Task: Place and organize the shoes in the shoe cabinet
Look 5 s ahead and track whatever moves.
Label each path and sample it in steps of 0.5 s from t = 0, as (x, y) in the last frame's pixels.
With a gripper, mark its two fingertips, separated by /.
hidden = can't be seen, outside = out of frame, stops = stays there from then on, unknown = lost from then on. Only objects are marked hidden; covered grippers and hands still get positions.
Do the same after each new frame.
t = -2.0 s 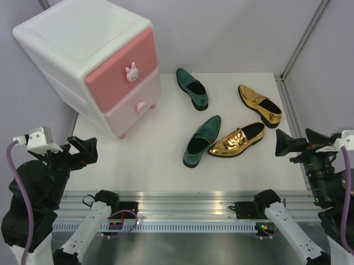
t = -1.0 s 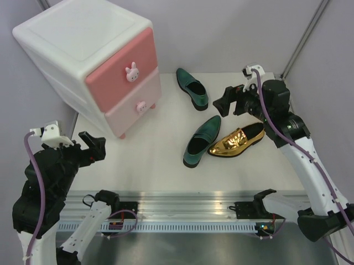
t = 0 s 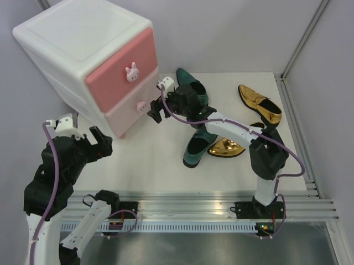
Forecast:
light pink drawer with bunny knob: (117, 94) (117, 94) (118, 94) (120, 96) (132, 104) (146, 113) (151, 116) stops
robot's left gripper: (88, 144)/(110, 138) (87, 147)/(109, 141) (85, 149)/(107, 142) (84, 150)/(106, 143) (82, 149)/(105, 141) (83, 149)/(105, 141) (83, 148)/(105, 140) (83, 147)/(105, 140) (83, 147)/(106, 139) (84, 143)/(106, 135) (88, 143)/(111, 136)
robot's right gripper: (149, 113)/(161, 101) (136, 111)/(148, 100) (136, 110)/(144, 102) (138, 111)/(145, 104) (152, 123)/(159, 115) (167, 134)/(173, 125) (173, 138)/(180, 129) (175, 140)/(183, 129) (174, 131)/(186, 116) (199, 76)/(217, 68) (203, 89)/(215, 88)

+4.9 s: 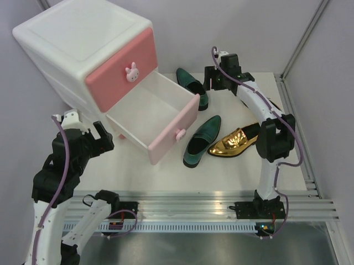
green loafer: (192, 89) (192, 89) (199, 94) (212, 101) (213, 102) (214, 102) (219, 100) (226, 82) (222, 71) (185, 82) (161, 96)
robot's right gripper: (203, 87)/(216, 85) (200, 94)/(207, 94) (215, 96)/(215, 96) (229, 101)/(234, 101) (220, 94)/(231, 91) (214, 111)/(221, 107) (218, 109)/(218, 109) (225, 92)/(225, 92) (217, 81)/(217, 81) (180, 90)/(180, 90) (155, 104)/(155, 104)

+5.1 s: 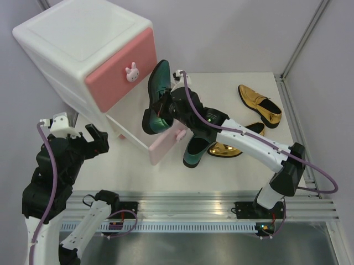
green loafer: (158, 98) (158, 103) (157, 105) (156, 108) (153, 113) (159, 105) stops
robot's right gripper: (153, 105)/(153, 105) (151, 111)/(151, 111) (150, 114)/(150, 114) (149, 120)/(149, 120) (151, 122)/(151, 122) (167, 113)/(167, 113) (167, 115)/(167, 115) (167, 115)/(167, 115) (165, 112)/(165, 112) (161, 111)/(171, 104) (159, 91)/(178, 82)

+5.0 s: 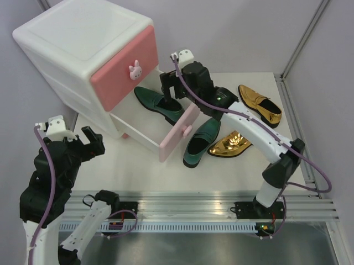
green loafer: (202, 141) (202, 141) (202, 141) (202, 141) (202, 141) (223, 120) (221, 91) (187, 72) (170, 84) (163, 97) (157, 102)
robot's right gripper: (163, 88)/(183, 80) (204, 109)/(224, 113) (206, 138)/(218, 145) (201, 149)/(208, 154) (206, 151)/(206, 151) (225, 133)/(225, 133) (233, 99)/(233, 99) (194, 90)/(194, 90) (175, 97)/(175, 97) (171, 108)/(171, 108) (164, 112)/(164, 112)

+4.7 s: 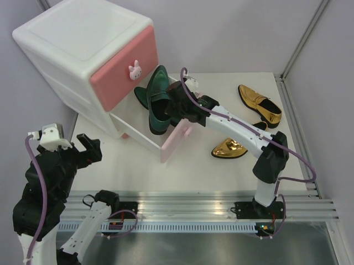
green loafer: (159, 100) (157, 102) (152, 109) (149, 116) (150, 121) stops
robot's right gripper: (167, 110)/(167, 110) (164, 112)/(164, 112) (163, 118)/(163, 118) (161, 120)/(161, 120) (162, 126)/(162, 126) (165, 125)/(165, 125) (162, 120)/(162, 120) (159, 118)/(159, 118) (152, 114)/(161, 110) (176, 100)/(193, 90) (189, 144)/(202, 133)

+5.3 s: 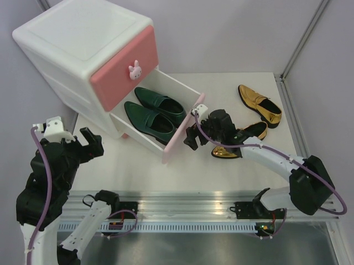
light pink drawer with bunny knob: (158, 115) (158, 115) (158, 115) (158, 115) (158, 115) (154, 112) (141, 105) (125, 97) (118, 93) stops
green loafer: (160, 106) (160, 106) (160, 106) (160, 106) (160, 106) (158, 102) (145, 96) (129, 88) hidden hidden hidden
green loafer: (150, 122) (150, 122) (150, 122) (150, 122) (150, 122) (147, 119) (132, 111) (117, 103) hidden hidden hidden
robot's left gripper: (75, 143)/(99, 136) (77, 142)/(101, 135) (77, 141)/(102, 134) (77, 140)/(102, 134) (78, 141)/(102, 134) (78, 139)/(102, 133) (79, 140)/(103, 134) (81, 144)/(105, 138) (82, 145)/(106, 140) (79, 147)/(103, 141) (78, 147)/(101, 140)
robot's right gripper: (185, 142)/(196, 131) (186, 140)/(192, 132) (187, 140)/(192, 133) (183, 134)/(191, 124) (183, 135)/(189, 127) (179, 129)/(185, 121) (164, 121)/(170, 113) (144, 111)/(151, 103) (134, 106)/(142, 98) (134, 104)/(146, 92) (131, 82)/(146, 68)

